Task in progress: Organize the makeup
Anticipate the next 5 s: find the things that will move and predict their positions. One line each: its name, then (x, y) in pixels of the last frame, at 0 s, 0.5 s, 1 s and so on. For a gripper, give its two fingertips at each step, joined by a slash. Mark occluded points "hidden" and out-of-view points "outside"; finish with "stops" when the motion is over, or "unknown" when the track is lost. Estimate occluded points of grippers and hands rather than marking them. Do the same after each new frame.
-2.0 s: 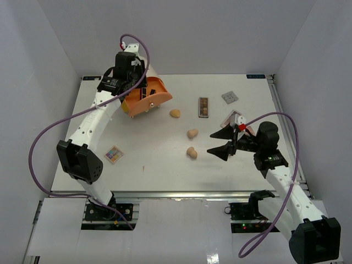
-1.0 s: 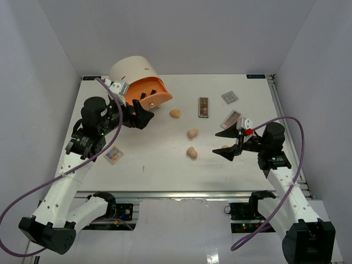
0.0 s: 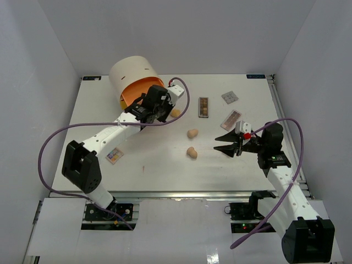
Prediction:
orange organizer drawer: (146, 95) (142, 90) (139, 84) (139, 84) (139, 84) (139, 84) (138, 85) stops
robot's left gripper: (165, 112)/(167, 114) (146, 92)/(157, 100) (142, 90)/(155, 96) (140, 102)/(148, 102) (137, 104)/(146, 102) (139, 97)/(144, 96) (141, 103)/(145, 102) (146, 113)/(150, 112) (147, 115)/(151, 114) (146, 114)/(162, 112) (154, 131)/(167, 133)
robot's right gripper: (213, 147)/(215, 139) (213, 147)/(215, 139) (214, 146)/(215, 139) (214, 146)/(215, 139) (214, 146)/(216, 138) (214, 146)/(216, 138) (214, 146)/(216, 138) (215, 145)/(217, 138) (215, 145)/(217, 137) (215, 146)/(218, 135) (216, 147)/(220, 133)

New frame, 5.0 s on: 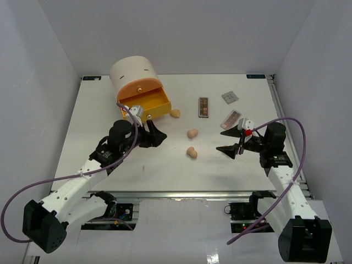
multicolored square eyeshadow palette: hidden hidden (114, 155) (114, 155) (114, 155) (114, 155) (114, 155) (112, 155) (116, 126) (141, 98) hidden
robot's left gripper: (154, 134)/(166, 135) (122, 160)/(136, 149) (106, 161)/(119, 148) (106, 161)/(119, 149) (106, 161)/(119, 149) (107, 160)/(119, 148) (108, 163)/(120, 150) (109, 162)/(119, 152) (110, 136)/(122, 127) (136, 103)/(150, 97) (146, 99)/(160, 95)

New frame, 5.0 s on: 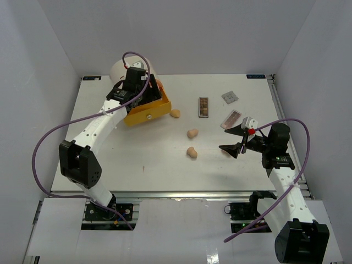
pink blush palette: hidden hidden hidden (251, 136) (251, 136) (251, 136) (241, 130) (205, 112) hidden hidden hidden
robot's left gripper: (146, 99)/(160, 95) (144, 101)/(161, 96) (137, 100)/(155, 97) (114, 129)/(133, 129) (115, 133)/(133, 134) (114, 133)/(133, 134) (113, 133)/(132, 134) (112, 133)/(131, 133) (105, 134)/(125, 132) stops
robot's right gripper: (219, 145)/(224, 131) (219, 145)/(225, 131) (221, 140)/(229, 128) (238, 125)/(253, 120) (243, 139)/(258, 133) (242, 137)/(255, 133) (244, 136)/(252, 133) (210, 120)/(215, 111) (161, 102)/(161, 92) (147, 102)/(146, 93) (152, 106)/(150, 88)

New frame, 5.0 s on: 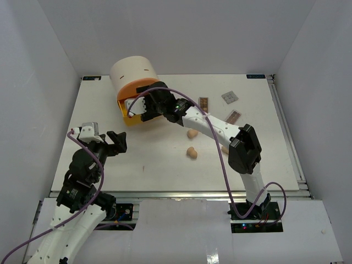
long brown eyeshadow palette: (203, 107) (203, 107) (203, 107) (203, 107) (203, 107) (203, 107) (204, 106) (209, 90) (170, 92) (147, 93) hidden
robot's left gripper: (105, 134)/(125, 132) (140, 133)/(156, 137) (198, 111)/(215, 114) (197, 111)/(213, 113) (197, 107)/(212, 109) (197, 109)/(210, 111) (199, 110)/(208, 112) (201, 97)/(211, 101) (149, 95)/(159, 103) (136, 95)/(145, 105) (137, 95)/(145, 104)
robot's right gripper: (151, 106)/(148, 88) (212, 113)/(220, 98) (238, 125)/(249, 120) (241, 123)/(254, 119) (241, 123)/(253, 119) (241, 123)/(253, 119) (242, 123)/(254, 119) (241, 124)/(253, 120) stops

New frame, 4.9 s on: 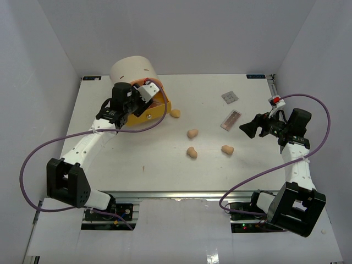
long mauve eyeshadow palette: (231, 120) (231, 120) (231, 120) (231, 120) (231, 120) (231, 121) (231, 123) (217, 117) hidden hidden hidden
robot's left gripper: (137, 96)/(145, 105) (134, 90)/(148, 103) (127, 88)/(146, 97) (116, 128)/(135, 133) (111, 131)/(129, 132) (110, 131)/(129, 133) (110, 131)/(129, 132) (109, 131)/(128, 132) (106, 131)/(125, 132) (103, 132)/(123, 131) (102, 132)/(122, 132)
robot's right gripper: (240, 126)/(252, 121) (240, 126)/(251, 121) (235, 130)/(248, 126) (228, 120)/(244, 122) (225, 115)/(240, 120) (227, 118)/(240, 122) (229, 119)/(239, 121) (218, 117)/(227, 116) (167, 107)/(168, 95) (147, 102)/(144, 91) (147, 102)/(143, 86)

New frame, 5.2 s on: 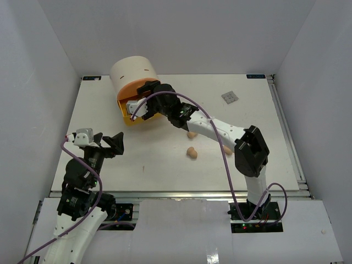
gray square palette: (230, 97) (230, 97) (230, 97) (230, 97) (230, 97) (231, 97) (231, 98) (211, 103) (151, 101) stops
robot's right gripper: (149, 99)/(146, 83) (211, 73)/(226, 64) (222, 90)/(236, 87) (223, 99)/(236, 93) (226, 100)/(238, 93) (227, 100)/(239, 94) (226, 100)/(236, 95) (213, 108)/(222, 101) (153, 108)/(160, 95) (146, 99)/(157, 89) (144, 98)/(157, 87)

